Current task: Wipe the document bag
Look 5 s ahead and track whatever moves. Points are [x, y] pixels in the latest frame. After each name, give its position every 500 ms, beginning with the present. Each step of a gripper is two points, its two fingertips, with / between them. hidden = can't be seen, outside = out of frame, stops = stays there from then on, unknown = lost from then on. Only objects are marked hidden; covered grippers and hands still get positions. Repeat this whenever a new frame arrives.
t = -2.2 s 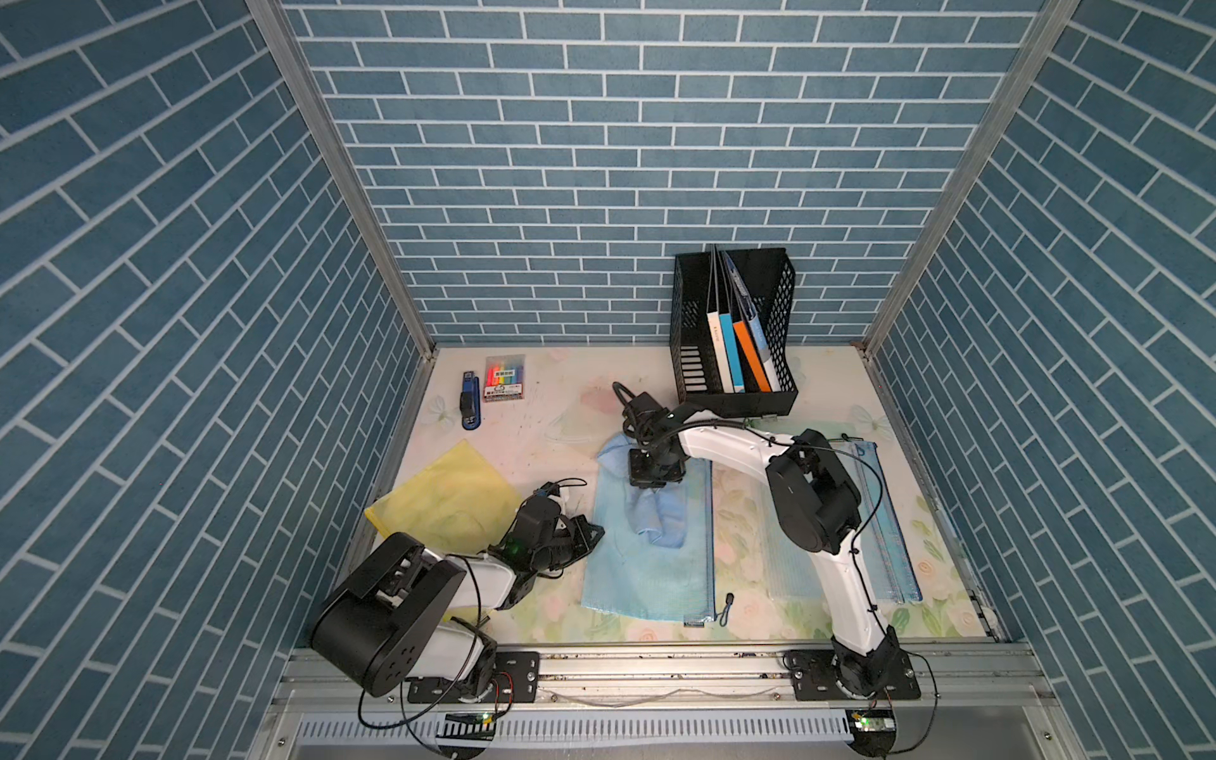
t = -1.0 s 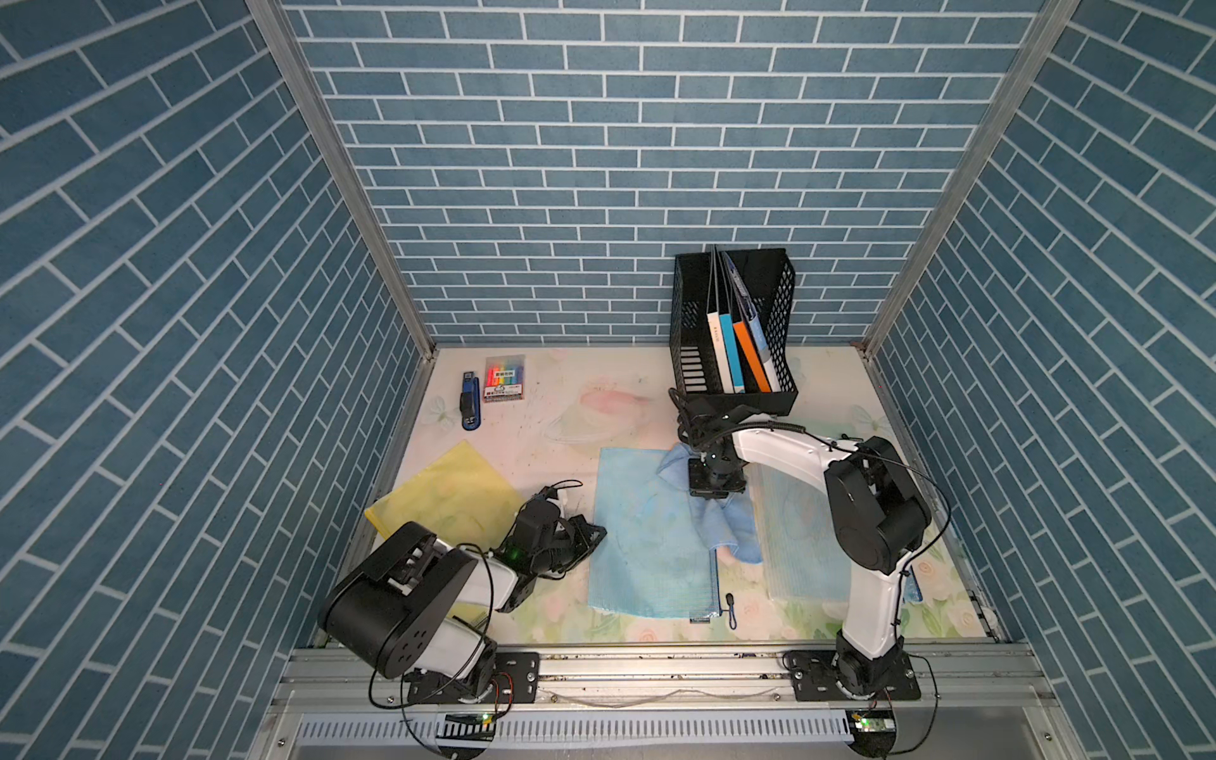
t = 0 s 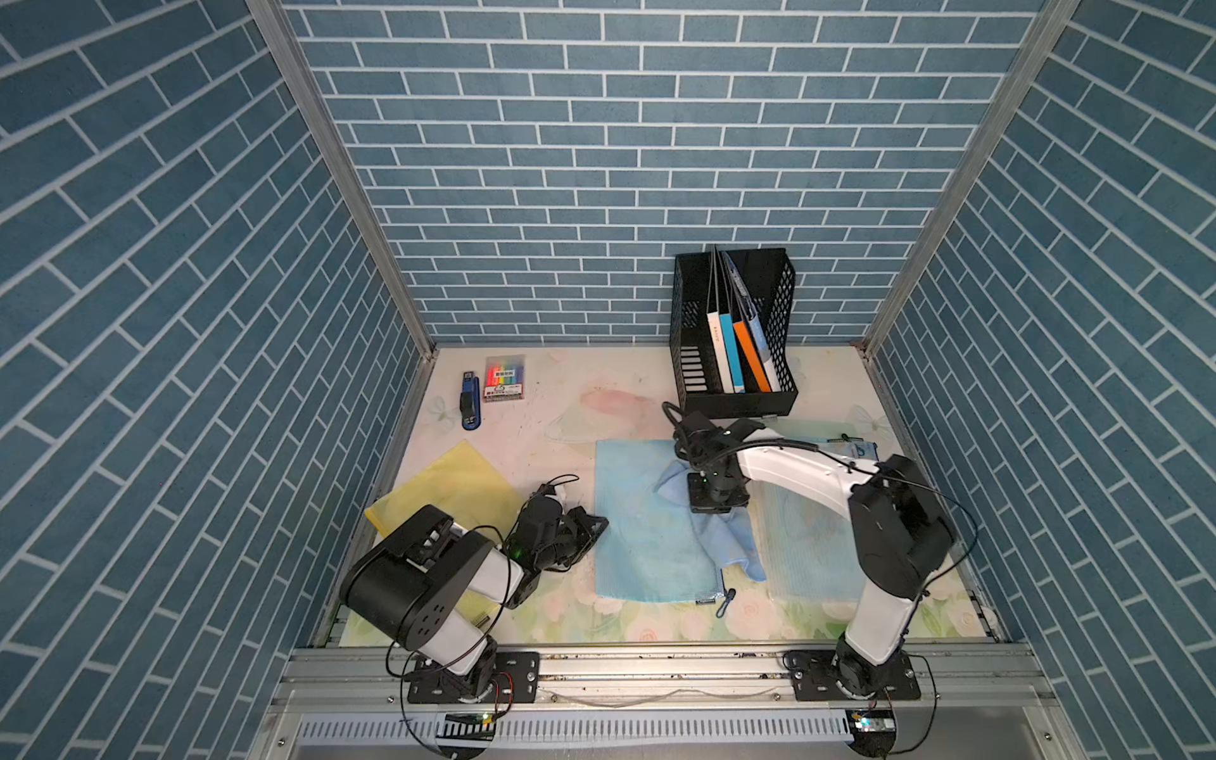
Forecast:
light blue cloth: [716, 519] [670, 544] [677, 548] [687, 548] [674, 562] [700, 567] [663, 584] [642, 597] [655, 585] [669, 548] [687, 523]
robot's right gripper: [705, 512]/[706, 512] [645, 526]/[646, 525] [665, 537]/[666, 537] [669, 529]/[670, 529] [636, 549]/[637, 548] [717, 553]/[718, 553] [631, 572]/[632, 572] [609, 581]/[610, 581] [656, 562]/[657, 562] [693, 541]/[694, 541] [660, 519]/[661, 519]

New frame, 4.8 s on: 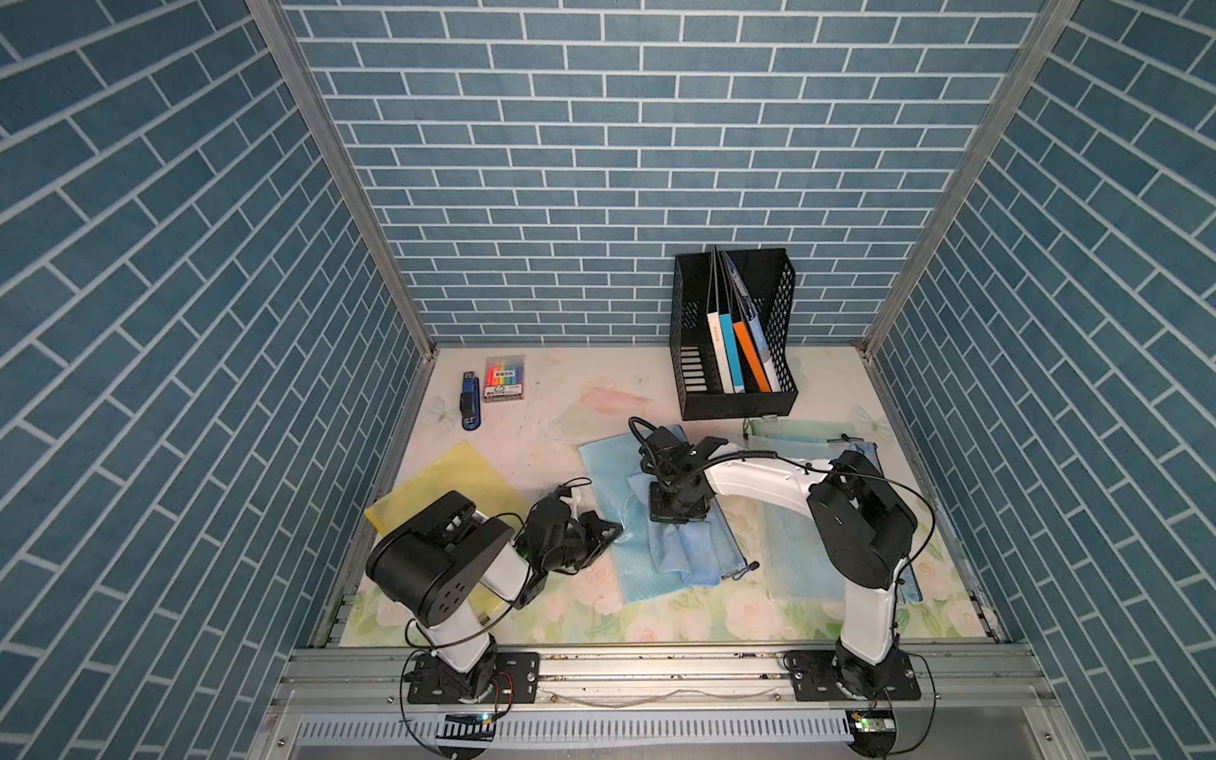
light blue cloth: [678, 526] [700, 518] [724, 484] [794, 479] [861, 479] [877, 491] [879, 500] [859, 506] [847, 507] [819, 496] [752, 488]
blue mesh document bag: [659, 509] [665, 516] [667, 511] [706, 480] [779, 477] [819, 489] [836, 499] [817, 508] stops
robot's left gripper: [621, 530]/[621, 529] [623, 526]/[623, 525] [628, 500]/[628, 499] [678, 448]/[678, 448] [778, 448]/[779, 448] [867, 440]/[867, 440] [784, 498]/[785, 498] [760, 500]/[760, 500] [744, 510]/[763, 495] [673, 494]/[703, 474] [494, 513]/[519, 480]
robot's right gripper: [663, 520]/[664, 520] [673, 515]/[674, 515] [725, 468]/[726, 468] [802, 446]/[803, 446] [868, 463]/[870, 463] [901, 478]/[903, 478] [888, 489]/[890, 489] [867, 489]/[868, 490] [855, 491]/[857, 491] [828, 480]/[829, 480] [757, 475]/[758, 475]

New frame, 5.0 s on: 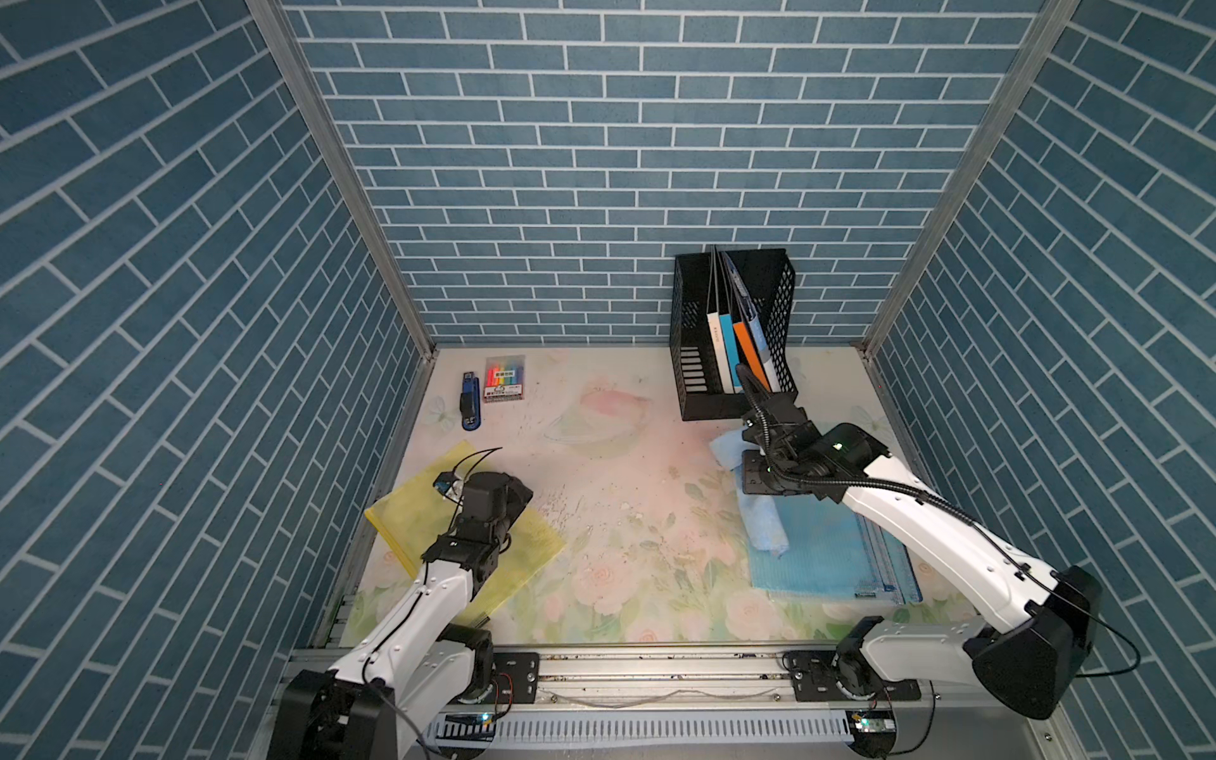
light blue cloth: [752, 488] [737, 488] [737, 488] [737, 494] [728, 496] [713, 500] [706, 502] [704, 500] [698, 501] [690, 505] [666, 513]
yellow mesh document bag: [465, 532] [465, 524] [513, 509] [553, 511] [556, 522] [555, 524] [555, 524] [562, 517] [585, 514] [622, 515] [644, 522]
robot's left gripper: [494, 513]/[519, 480] [493, 520]/[520, 496] [540, 503]/[568, 490] [587, 505]/[614, 502] [539, 503]/[571, 485] [504, 554]/[524, 522] [502, 563]/[521, 530] [510, 546]/[517, 535] [526, 528]/[527, 528] [566, 511]/[567, 511] [593, 511]/[594, 511]
robot's right gripper: [757, 475]/[758, 475] [738, 474]/[739, 474] [737, 474]/[738, 474] [738, 480]/[740, 480] [732, 480]/[733, 480] [710, 489]/[711, 489] [705, 488]/[706, 488] [704, 490]/[705, 490] [702, 487]/[703, 487] [695, 492]/[696, 492] [636, 511]/[637, 511]

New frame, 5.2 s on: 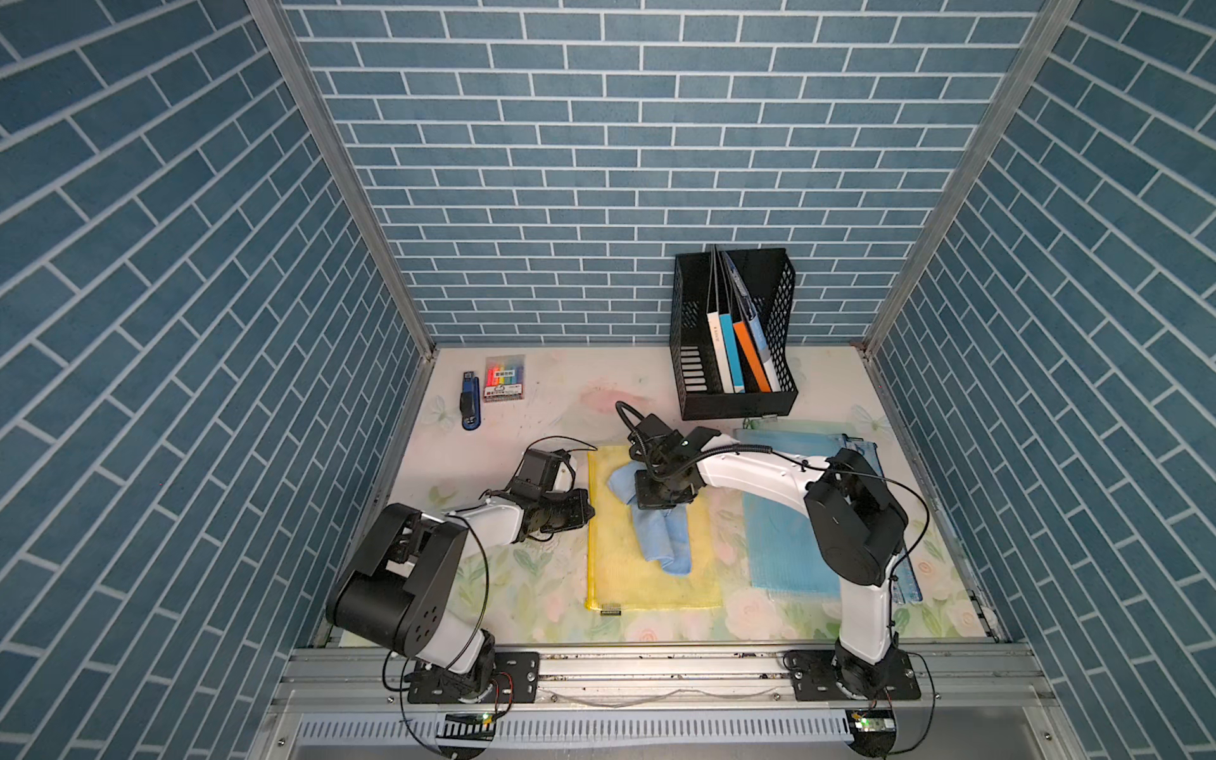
light blue cloth: [656, 517] [635, 505] [643, 495] [664, 497] [644, 508] [690, 504] [637, 538] [662, 527] [651, 540] [637, 555] [664, 548]
robot's right gripper: [648, 503]/[649, 503] [612, 481]/[613, 481] [622, 486]/[622, 486] [678, 479]/[679, 480] [595, 511]/[596, 511] [691, 490]/[692, 490] [601, 531]/[602, 531] [673, 507]/[674, 507] [612, 529]/[613, 529] [644, 534]/[644, 534] [672, 526]/[673, 526]

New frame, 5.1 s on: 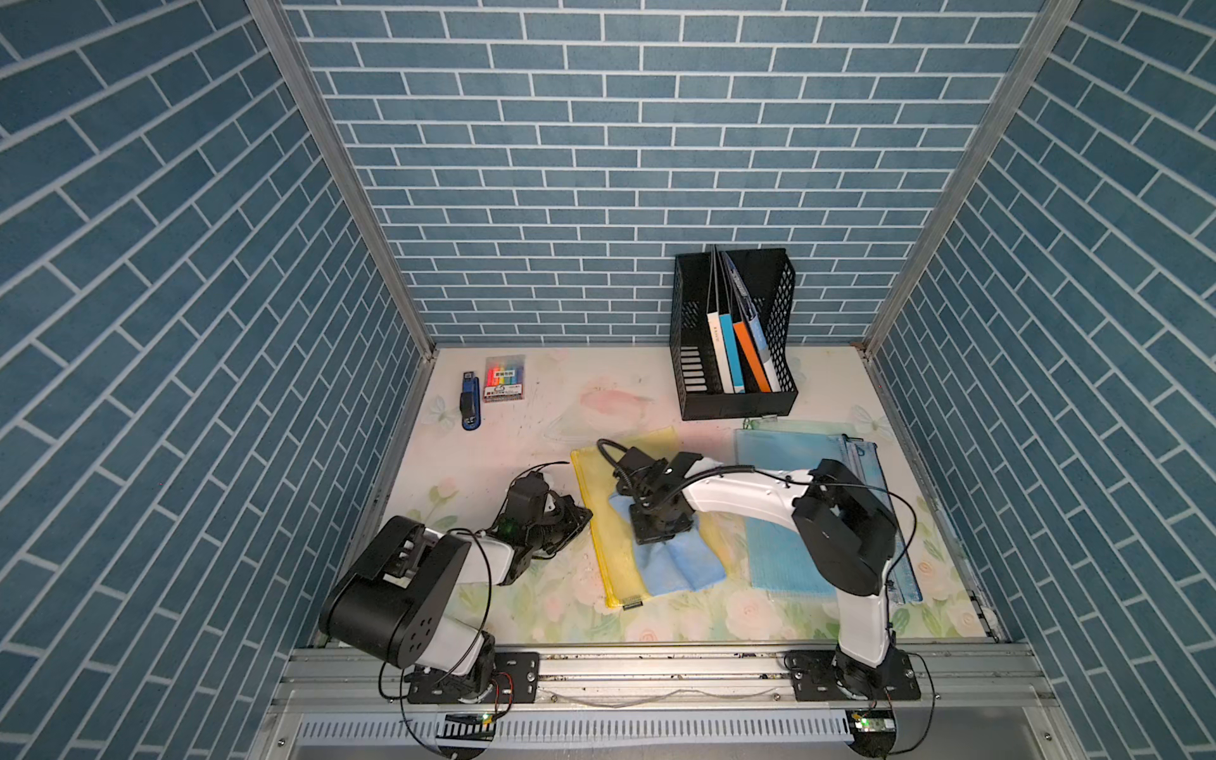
light blue cloth: [669, 547] [667, 557] [653, 577] [651, 594] [700, 583] [700, 534] [701, 499] [713, 507] [713, 511] [720, 508] [739, 497]
yellow mesh document bag: [650, 517] [651, 515] [653, 517] [654, 518] [653, 517] [644, 510] [593, 476] [558, 448] [547, 448] [553, 469] [591, 515]
robot's left gripper: [590, 515]/[591, 515] [592, 515]/[592, 514] [593, 514]/[593, 514] [592, 513]/[593, 513] [594, 512]/[594, 512] [592, 510]/[593, 510] [546, 458]/[546, 458] [536, 417]/[536, 417] [502, 402]/[503, 402] [585, 452]/[585, 452] [642, 495]/[660, 492]
robot's right gripper: [651, 537]/[651, 536] [629, 557]/[630, 557] [691, 550]/[692, 550] [613, 583]/[614, 583] [703, 573]/[704, 573] [674, 519]/[675, 519] [701, 485]/[702, 485] [711, 499]/[712, 499] [707, 500]/[708, 500] [716, 495]/[717, 495] [742, 488]/[743, 488]

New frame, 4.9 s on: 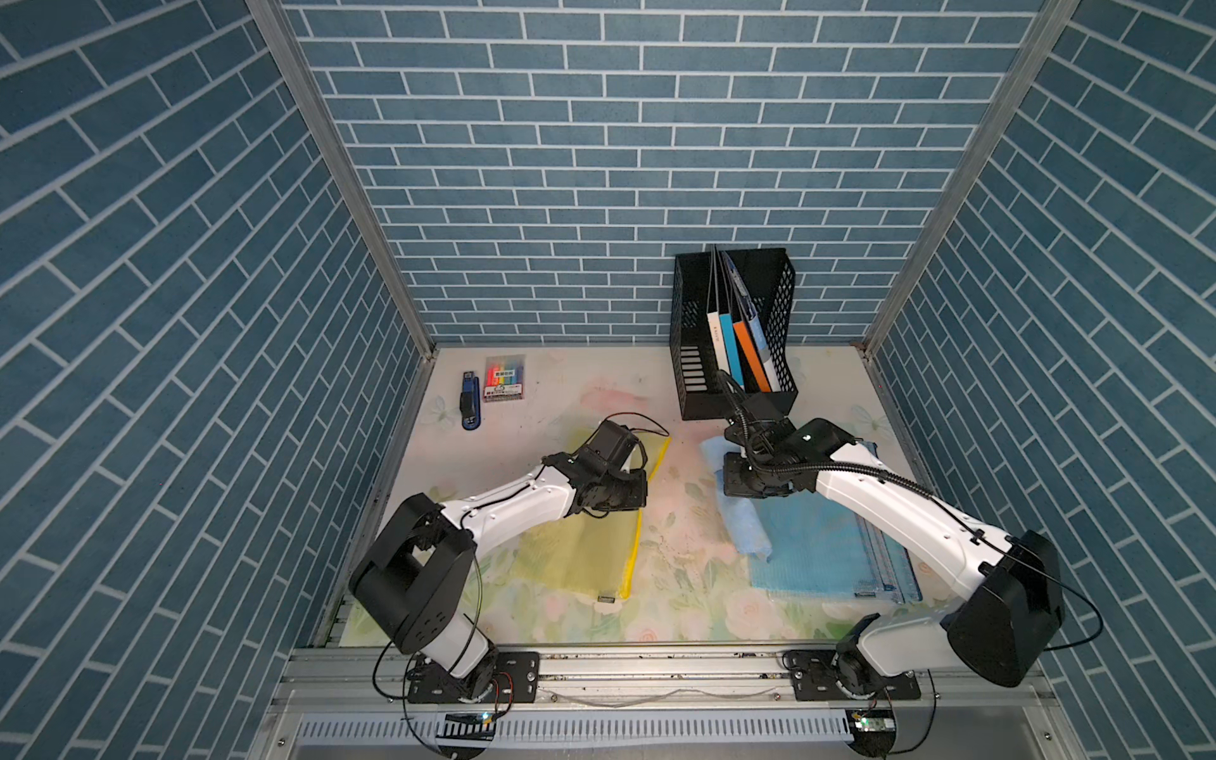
light blue cloth: [737, 496] [743, 502] [666, 508] [654, 529] [682, 519] stops
yellow mesh document bag: [591, 515] [591, 515] [592, 515] [595, 515] [625, 520] [638, 521] stops
robot's left gripper: [640, 496]/[643, 495] [608, 458]/[639, 452] [516, 489]/[548, 475] [524, 499]/[557, 487] [552, 493]/[582, 485] [581, 495]/[603, 487] [588, 505]/[605, 494] [590, 496]/[602, 480] [590, 491]/[598, 473] [594, 485]/[598, 468] [592, 496]/[606, 481]
robot's right gripper: [735, 484]/[736, 484] [738, 490]/[739, 490] [631, 490]/[632, 490] [645, 519]/[646, 519] [677, 516]/[678, 516] stops

